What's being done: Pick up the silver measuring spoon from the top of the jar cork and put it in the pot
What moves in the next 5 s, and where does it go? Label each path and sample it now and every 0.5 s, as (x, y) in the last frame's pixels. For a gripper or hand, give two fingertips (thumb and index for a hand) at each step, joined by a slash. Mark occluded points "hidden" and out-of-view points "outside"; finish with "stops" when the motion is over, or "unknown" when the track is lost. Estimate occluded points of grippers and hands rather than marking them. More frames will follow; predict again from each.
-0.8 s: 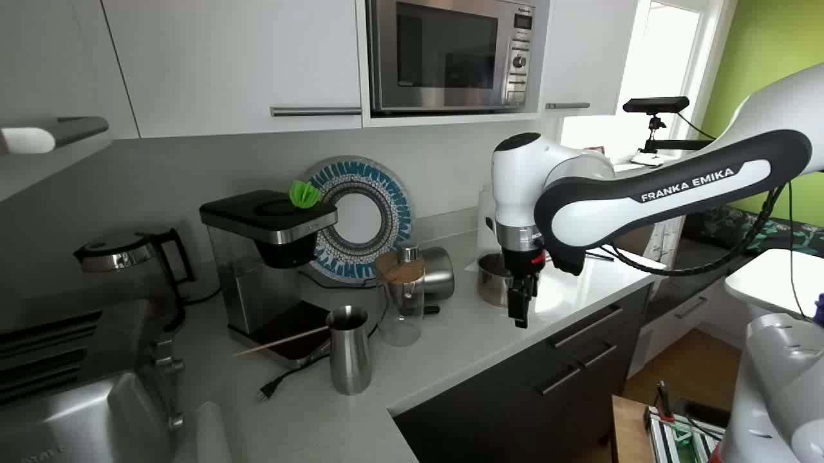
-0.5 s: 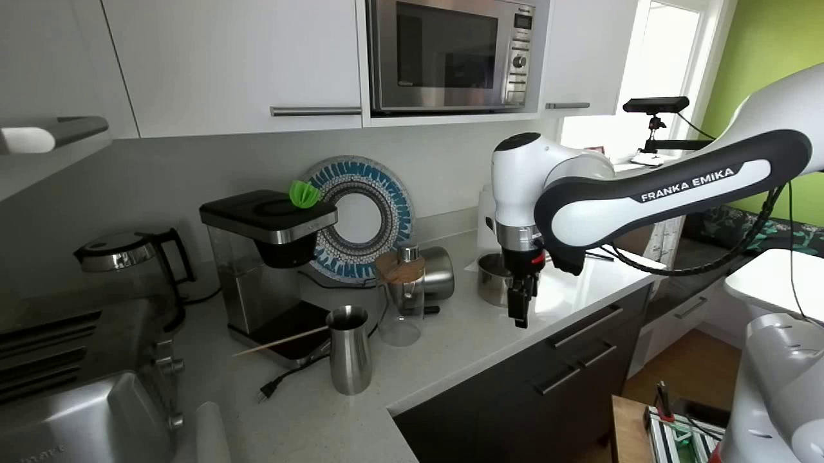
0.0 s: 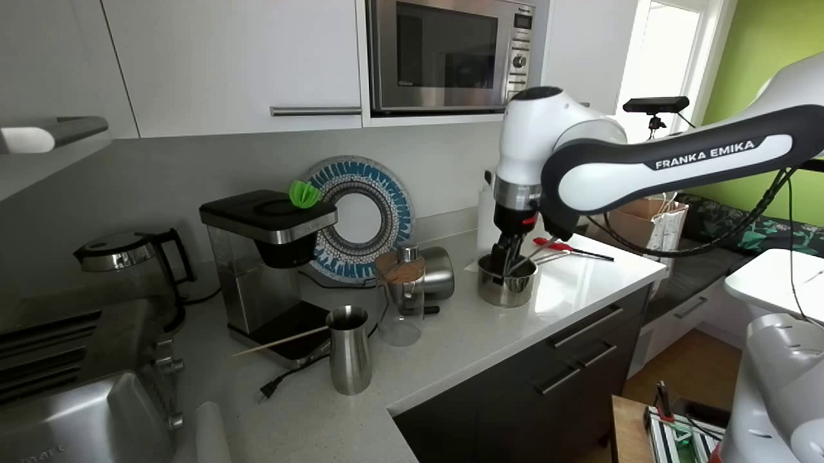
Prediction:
silver measuring spoon: (402, 258) (402, 258) (402, 258) (402, 258) (402, 258) (402, 258) (402, 258) (403, 250) (435, 218) (491, 213) (521, 240)
gripper: (513, 256)/(499, 281) (491, 199)/(472, 219) (471, 228)/(451, 245) (456, 232)/(435, 248) (442, 241)/(419, 250) (424, 242)/(401, 249) (417, 248)/(397, 256) (412, 240)/(399, 245) (441, 212)/(426, 216) (507, 201)/(490, 206) (545, 240)/(526, 245)

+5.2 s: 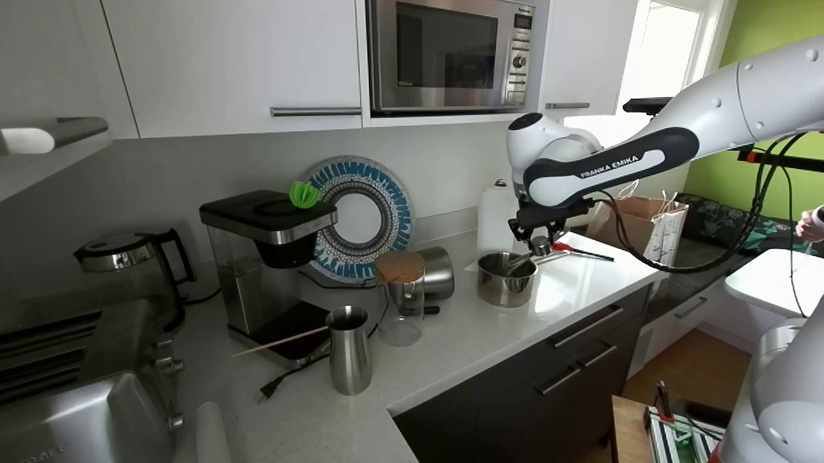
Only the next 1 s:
human hand: (807, 213)/(798, 228) (787, 230)/(779, 245) (788, 233)/(779, 247)
gripper: (550, 242)/(531, 247) (550, 244)/(531, 247) (532, 245)/(512, 249)

